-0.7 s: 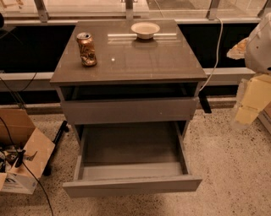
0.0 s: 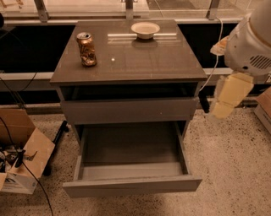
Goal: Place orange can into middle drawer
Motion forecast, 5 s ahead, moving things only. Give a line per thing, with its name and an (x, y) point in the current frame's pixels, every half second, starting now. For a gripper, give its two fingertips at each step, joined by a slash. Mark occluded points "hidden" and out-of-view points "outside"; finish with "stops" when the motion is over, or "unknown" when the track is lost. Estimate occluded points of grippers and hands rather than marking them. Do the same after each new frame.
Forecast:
orange can: (87, 50) (87, 50) (87, 50) (87, 50) (87, 50) (87, 50) (87, 50) (86, 50) (85, 49) (88, 47) (102, 48)
robot gripper: (213, 118)/(212, 51) (195, 112)/(199, 49) (177, 106)/(186, 46) (134, 85)/(150, 42) (110, 73)/(124, 40) (92, 63)/(103, 38) (81, 58)/(91, 38) (75, 58)/(86, 39) (69, 57)/(80, 39) (80, 55)/(86, 42) (94, 54)/(100, 42)

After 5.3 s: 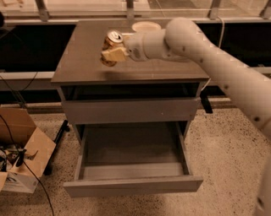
orange can: (112, 49) (129, 69) (153, 107) (148, 125) (141, 127) (142, 127) (143, 131) (147, 134) (152, 140) (156, 146) (159, 152)
robot gripper: (103, 55)/(111, 41) (121, 77)/(129, 60) (144, 117)/(152, 96) (140, 134)/(148, 114) (133, 135)/(140, 119) (134, 135)/(142, 119) (135, 138)/(142, 122) (139, 141)/(146, 128) (144, 146)/(152, 134) (149, 151)/(156, 140) (152, 157)/(159, 147)

